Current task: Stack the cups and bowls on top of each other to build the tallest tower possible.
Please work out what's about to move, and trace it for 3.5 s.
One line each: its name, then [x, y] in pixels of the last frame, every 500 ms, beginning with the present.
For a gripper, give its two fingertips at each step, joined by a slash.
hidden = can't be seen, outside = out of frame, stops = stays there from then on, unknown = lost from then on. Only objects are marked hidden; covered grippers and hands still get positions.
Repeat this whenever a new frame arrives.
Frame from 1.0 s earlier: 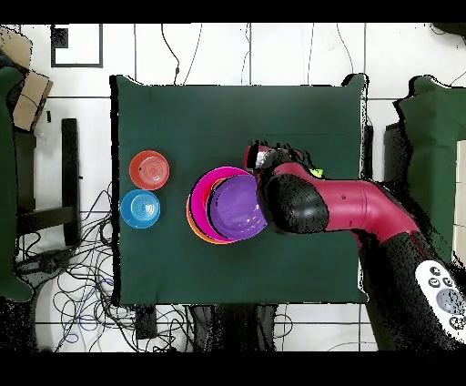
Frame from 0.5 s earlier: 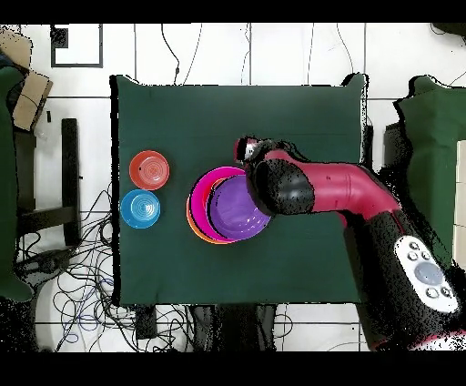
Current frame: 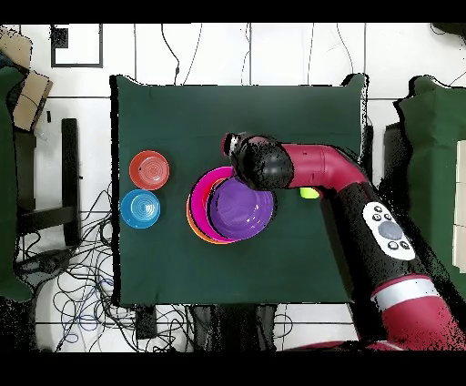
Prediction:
gripper: [235, 138]/[249, 140] [237, 147]/[251, 149] [244, 145]/[258, 148] [251, 137]/[264, 141] [253, 134]/[265, 138] stops

